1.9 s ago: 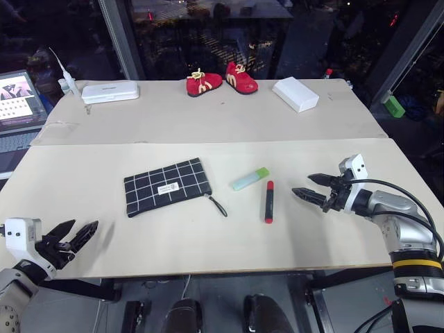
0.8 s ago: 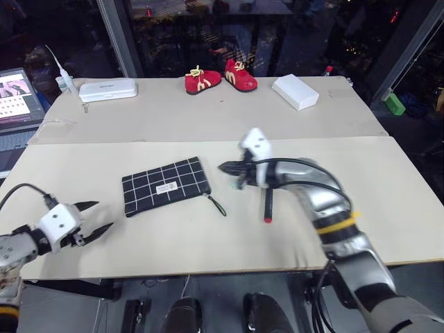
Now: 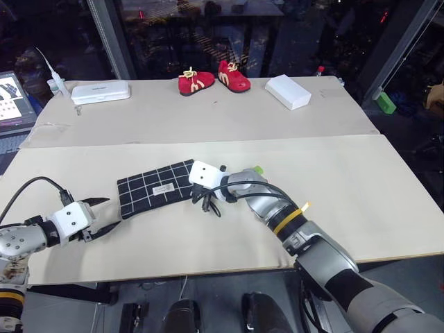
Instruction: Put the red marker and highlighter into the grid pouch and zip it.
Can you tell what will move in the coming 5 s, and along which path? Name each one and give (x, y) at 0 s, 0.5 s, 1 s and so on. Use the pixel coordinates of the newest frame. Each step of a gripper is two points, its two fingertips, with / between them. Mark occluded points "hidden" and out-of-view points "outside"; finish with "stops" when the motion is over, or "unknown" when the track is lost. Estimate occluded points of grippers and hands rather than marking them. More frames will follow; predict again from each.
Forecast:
black grid pouch: (162, 189) (164, 188) (165, 184) (163, 180) (160, 174) (167, 165) (170, 164) (172, 164) (173, 166) (178, 168) (180, 167)
left gripper: (110, 199)/(121, 221) (122, 192)/(132, 215) (134, 180)/(145, 204) (137, 189)/(143, 199) (141, 190)/(143, 193) (147, 178)/(149, 181) (152, 178)/(154, 180) (157, 179)/(159, 182) (157, 180)/(160, 183) (160, 175)/(162, 178) (164, 180)/(166, 182)
right gripper: (191, 193)/(193, 190) (191, 191)/(193, 189) (191, 189)/(194, 187) (191, 183)/(194, 180) (192, 171)/(201, 162) (199, 172)/(213, 159) (200, 169)/(214, 154) (204, 161)/(210, 153) (193, 172)/(195, 168) (167, 181)/(169, 179) (192, 190)/(196, 180)

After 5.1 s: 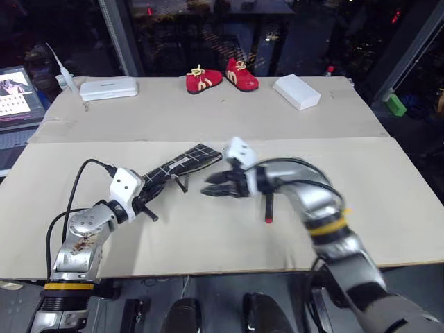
black grid pouch: (180, 166) (180, 167) (185, 167) (184, 168) (182, 169) (181, 168) (180, 168) (179, 166) (186, 168) (194, 171) (195, 170)
red and black marker: (268, 201) (268, 201) (268, 201) (266, 201) (266, 202) (270, 201) (273, 200) (305, 137) (258, 154) (238, 166) hidden
left gripper: (164, 181)/(166, 184) (164, 182)/(166, 185) (167, 180)/(169, 182) (166, 181)/(169, 184) (164, 182)/(166, 185) (164, 181)/(166, 183) (163, 180)/(165, 182) (162, 180)/(164, 182) (168, 182)/(170, 185) (176, 185)/(178, 188) (178, 187)/(180, 190)
right gripper: (200, 191)/(205, 180) (264, 182)/(274, 176) (261, 200)/(271, 187) (260, 201)/(270, 189) (260, 198)/(268, 191) (264, 197)/(270, 192) (266, 196)/(272, 192) (296, 137)/(300, 132) (247, 155)/(250, 150) (226, 168)/(226, 163) (224, 172)/(226, 156)

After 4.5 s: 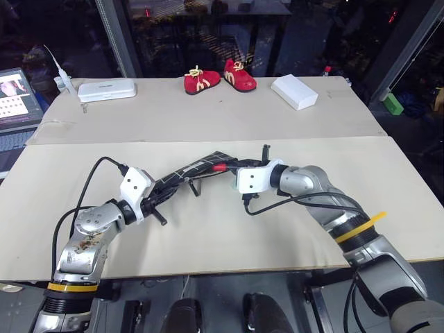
green-capped highlighter: (248, 178) (248, 178) (248, 178) (249, 178) (250, 179) (248, 179) (252, 182) (259, 182) (262, 176) (244, 168) (235, 171)
right gripper: (226, 168)/(226, 163) (224, 172)/(226, 156) (221, 176)/(225, 150) (248, 184)/(251, 165) (239, 191)/(239, 172) (241, 192)/(241, 174) (241, 190)/(243, 177) (248, 184)/(253, 173) (252, 183)/(254, 170) (234, 173)/(237, 160) (223, 177)/(223, 163)

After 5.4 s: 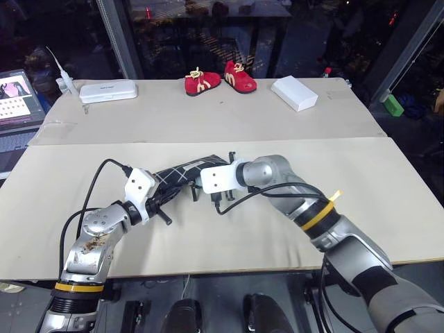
green-capped highlighter: (217, 180) (216, 180) (216, 180) (219, 179) (223, 175) (229, 168) (230, 170) (220, 170) (208, 172) (197, 173) hidden
right gripper: (203, 185)/(203, 172) (201, 185)/(200, 172) (202, 185)/(199, 172) (208, 185)/(203, 172) (212, 182)/(207, 169) (217, 175)/(214, 161) (217, 176)/(215, 162) (213, 176)/(210, 159) (210, 178)/(206, 156) (207, 179)/(203, 152) (214, 193)/(218, 173)

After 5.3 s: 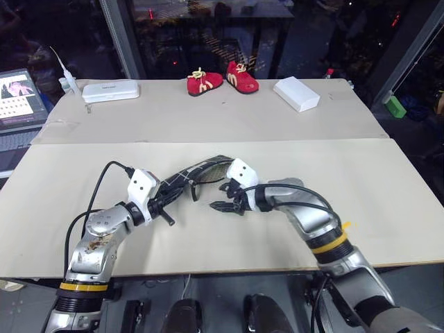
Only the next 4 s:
black grid pouch: (198, 174) (200, 174) (202, 174) (205, 174) (206, 173) (205, 173) (217, 183) (229, 193) (238, 200)
left gripper: (182, 187)/(184, 190) (183, 185)/(185, 188) (184, 184)/(186, 187) (185, 184)/(187, 187) (185, 184)/(187, 187) (185, 183)/(187, 186) (187, 181)/(193, 188) (188, 179)/(199, 190) (172, 180)/(188, 188)
right gripper: (210, 205)/(219, 188) (205, 196)/(212, 185) (208, 187)/(211, 182) (236, 181)/(238, 178) (253, 172)/(255, 168) (248, 182)/(255, 169) (264, 186)/(271, 174) (280, 191)/(287, 179) (295, 195)/(303, 184)

